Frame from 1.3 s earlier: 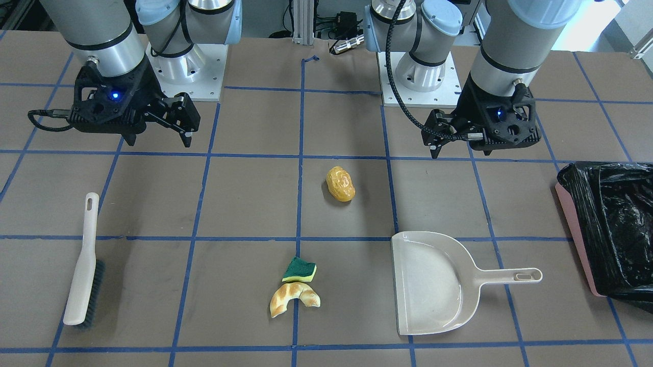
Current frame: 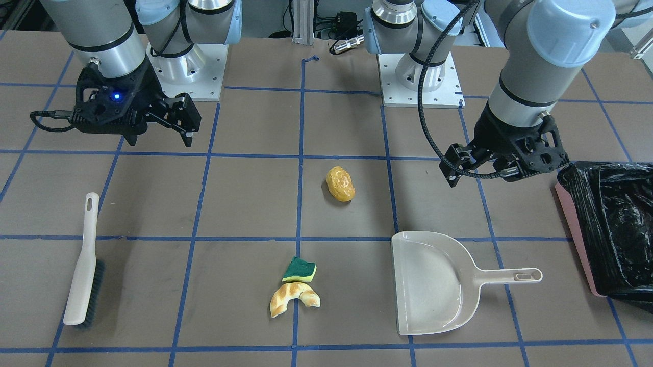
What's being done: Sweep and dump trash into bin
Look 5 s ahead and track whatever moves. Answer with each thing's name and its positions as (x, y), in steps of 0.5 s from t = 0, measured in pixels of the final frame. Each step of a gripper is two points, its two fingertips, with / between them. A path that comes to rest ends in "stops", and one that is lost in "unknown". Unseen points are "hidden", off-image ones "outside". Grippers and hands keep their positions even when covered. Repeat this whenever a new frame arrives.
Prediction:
beige dustpan: (445, 281) (445, 281) (445, 281) (445, 281) (445, 281) (445, 281) (445, 281) (445, 281) (442, 283) (436, 289) (429, 294)
robot's left gripper: (494, 171)/(451, 184) (517, 180)/(491, 208) (500, 196)/(491, 232) (509, 229)/(515, 270) (531, 244)/(539, 287) (520, 254)/(531, 295) (518, 255)/(528, 293) (519, 255)/(525, 288) (514, 258)/(518, 280) (514, 264)/(518, 279) (512, 273)/(516, 289)
robot's right gripper: (189, 144)/(138, 143) (189, 144)/(138, 142) (188, 144)/(138, 142) (183, 146)/(132, 147) (142, 156)/(90, 160) (94, 180)/(43, 187) (85, 211)/(38, 217) (99, 208)/(55, 210) (107, 207)/(65, 207) (110, 208)/(71, 209) (109, 208)/(79, 210)

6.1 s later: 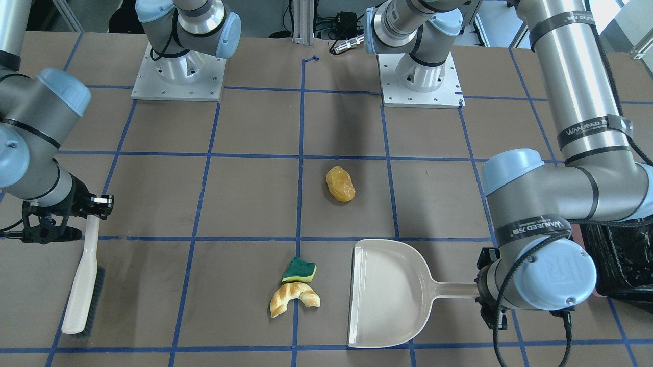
white hand brush: (86, 273) (140, 276) (195, 278) (241, 274) (277, 264) (304, 271) (296, 267) (287, 262) (279, 254) (273, 234) (266, 215)
beige dustpan: (400, 292) (389, 297) (379, 303) (371, 303) (365, 297) (350, 295) (341, 291) (333, 287) (332, 280) (367, 258) (401, 236)
green and yellow sponge: (300, 270) (300, 270) (300, 270) (300, 270) (302, 271) (325, 277) (324, 278) (323, 278) (329, 274) (363, 252) (397, 231)
croissant: (294, 297) (294, 297) (294, 297) (296, 297) (302, 298) (331, 308) (328, 308) (324, 308) (328, 303) (363, 281) (397, 258)
robot's left gripper: (478, 282)/(480, 299) (454, 280)/(455, 297) (448, 287)/(450, 304) (448, 288)/(451, 305) (439, 279)/(441, 295) (424, 279)/(426, 294) (397, 283)/(398, 299) (393, 282)/(392, 297) (404, 279)/(404, 294) (444, 265)/(445, 280) (492, 235)/(492, 250)
robot's right gripper: (105, 215)/(93, 216) (153, 225)/(140, 226) (206, 224)/(194, 224) (260, 212)/(249, 211) (295, 206)/(284, 205) (319, 213)/(308, 211) (331, 212)/(320, 210) (316, 207)/(305, 205) (292, 189)/(281, 187) (262, 183)/(250, 181) (260, 157)/(248, 156)

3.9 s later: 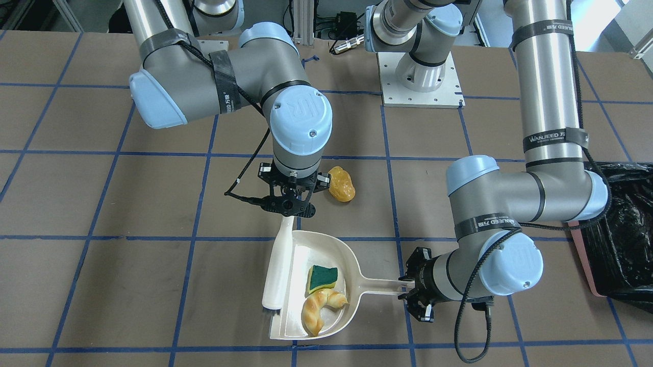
white hand brush: (281, 258) (274, 238) (267, 219) (261, 199) (267, 192) (274, 187) (288, 184) (303, 182) (314, 181) (324, 180) (321, 183)
beige dustpan: (325, 284) (360, 262) (395, 241) (429, 219) (423, 207) (413, 196) (398, 194) (383, 192) (369, 193) (356, 194) (347, 195)
green and yellow sponge: (322, 278) (356, 257) (390, 235) (424, 213) (419, 202) (410, 191) (396, 189) (381, 187) (371, 188) (362, 191) (356, 193)
croissant: (321, 308) (356, 285) (391, 263) (425, 240) (421, 226) (413, 212) (399, 210) (384, 208) (371, 209) (358, 210) (348, 212)
robot's left gripper: (401, 280)/(401, 296) (434, 269)/(434, 285) (486, 241)/(486, 257) (504, 216)/(505, 230) (490, 198)/(492, 211) (478, 178)/(481, 190) (465, 164)/(468, 175) (445, 169)/(448, 181) (433, 177)/(436, 189) (419, 182)/(421, 193) (411, 186)/(412, 197)
robot's right gripper: (298, 191)/(287, 189) (266, 185)/(254, 183) (257, 163)/(246, 162) (274, 138)/(263, 137) (279, 128)/(269, 127) (291, 131)/(281, 129) (307, 136)/(298, 133) (318, 134)/(309, 132) (327, 124)/(318, 123) (337, 127)/(328, 125) (339, 129)/(329, 127)

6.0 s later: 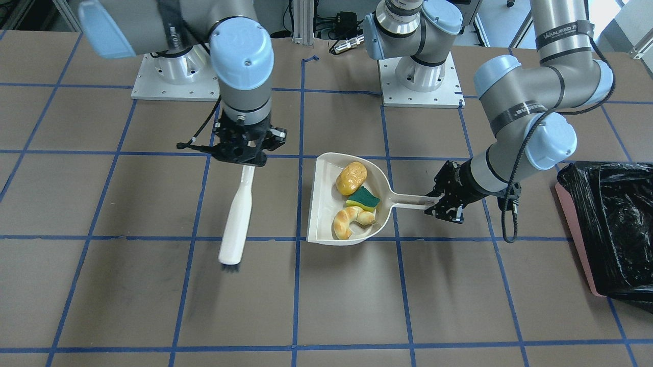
white hand brush: (239, 215) (188, 241) (137, 267) (86, 293) (85, 284) (88, 273) (86, 271) (82, 272) (78, 273) (81, 271) (86, 268)
beige dustpan: (356, 199) (402, 216) (449, 234) (495, 252) (548, 254) (601, 255) (625, 242) (636, 224) (648, 205) (650, 195) (652, 186)
yellow potato-like lump: (351, 177) (393, 192) (436, 207) (478, 221) (531, 223) (585, 223) (614, 213) (632, 198) (650, 183) hidden hidden
green and yellow sponge: (362, 199) (408, 214) (454, 230) (500, 246) (554, 246) (609, 246) hidden hidden hidden hidden hidden
croissant: (351, 220) (400, 239) (449, 259) (498, 278) (556, 279) (614, 278) hidden hidden hidden hidden hidden
robot's left gripper: (426, 199)/(426, 212) (460, 214)/(462, 227) (513, 223)/(517, 238) (574, 233)/(580, 249) (638, 240)/(646, 256) outside outside outside outside outside outside
robot's right gripper: (260, 152)/(248, 150) (178, 183)/(164, 182) (138, 213)/(124, 212) (107, 227)/(94, 227) (107, 217)/(95, 216) (106, 213)/(94, 213) (105, 214)/(93, 214) (100, 214)/(87, 214) (99, 214)/(87, 214) (106, 212)/(95, 211) (107, 211)/(95, 211)

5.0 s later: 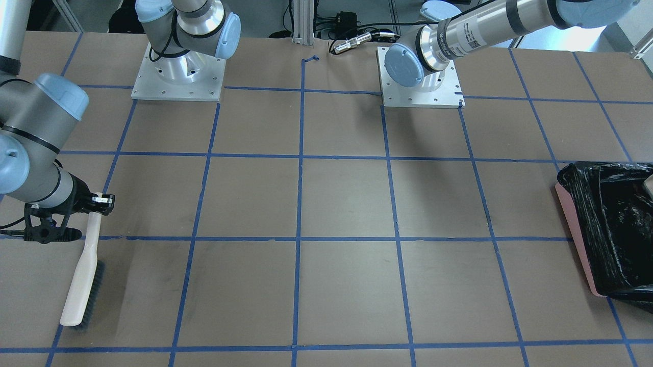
beige dustpan: (652, 186) hidden hidden hidden hidden hidden hidden hidden (615, 297) (570, 293) (524, 290)
robot's left gripper: outside outside outside outside outside outside outside outside outside (642, 247)/(650, 264) (587, 256)/(592, 272)
robot's right gripper: (107, 211)/(95, 211) (106, 213)/(94, 212) (106, 213)/(87, 213) (108, 216)/(74, 215) (100, 220)/(54, 219) (121, 204)/(70, 202) (154, 177)/(101, 175) (182, 167)/(128, 167) (182, 164)/(128, 164) stops

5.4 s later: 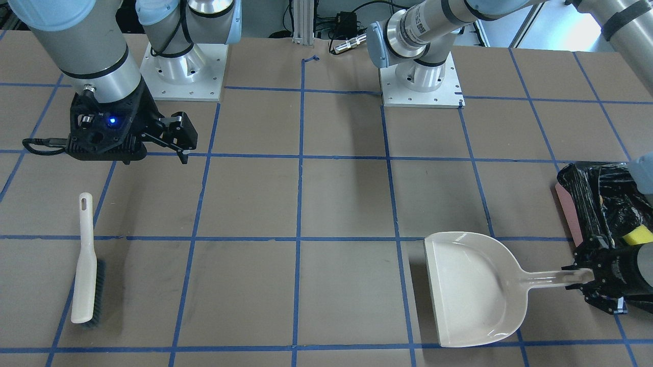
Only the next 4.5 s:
beige dustpan: (484, 286) (464, 288) (454, 289) (448, 288) (445, 286) stops
robot's left gripper: (565, 269)/(569, 285) (541, 273)/(544, 289) (531, 270)/(535, 286) (520, 270)/(524, 286) (519, 269)/(523, 284) (518, 267)/(521, 282) (518, 266)/(521, 282) (523, 264)/(529, 291) (555, 264)/(567, 308) (567, 259)/(568, 303)

